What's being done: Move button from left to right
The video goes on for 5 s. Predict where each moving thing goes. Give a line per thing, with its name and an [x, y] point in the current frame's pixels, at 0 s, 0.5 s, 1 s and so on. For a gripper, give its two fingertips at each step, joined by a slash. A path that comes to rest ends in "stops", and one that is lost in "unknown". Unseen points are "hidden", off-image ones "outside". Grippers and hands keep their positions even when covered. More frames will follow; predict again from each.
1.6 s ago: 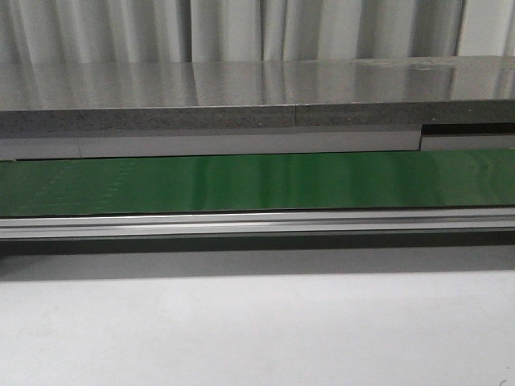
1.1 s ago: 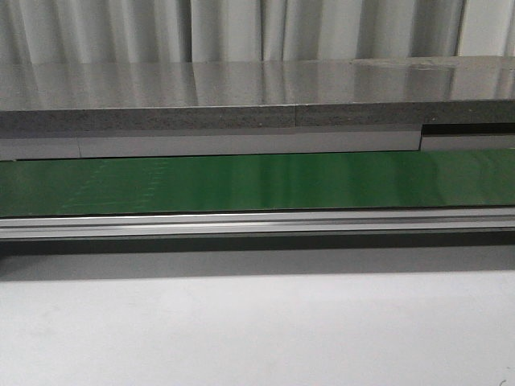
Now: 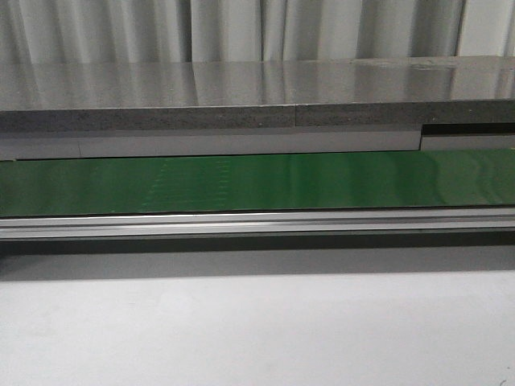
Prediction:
yellow and black push button: hidden hidden hidden hidden [20, 173] [41, 173] [79, 172] [115, 171] [147, 171] [182, 170] [220, 169]

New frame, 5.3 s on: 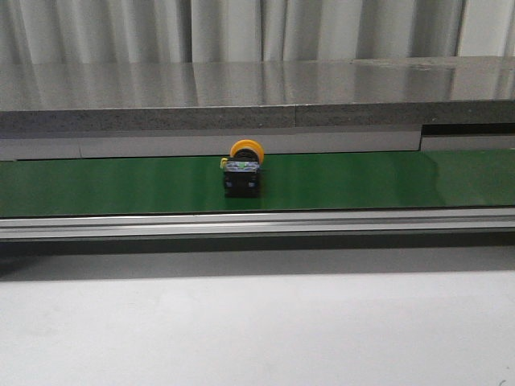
yellow and black push button: [243, 168] [279, 167] [314, 167] [352, 166] [393, 165] [433, 164] [471, 162] [478, 138] hidden hidden hidden
robot's right gripper: outside outside outside outside [476, 58]/outside [435, 118]/[492, 118] [446, 171]/[501, 169] [461, 163]/[494, 161] outside outside outside

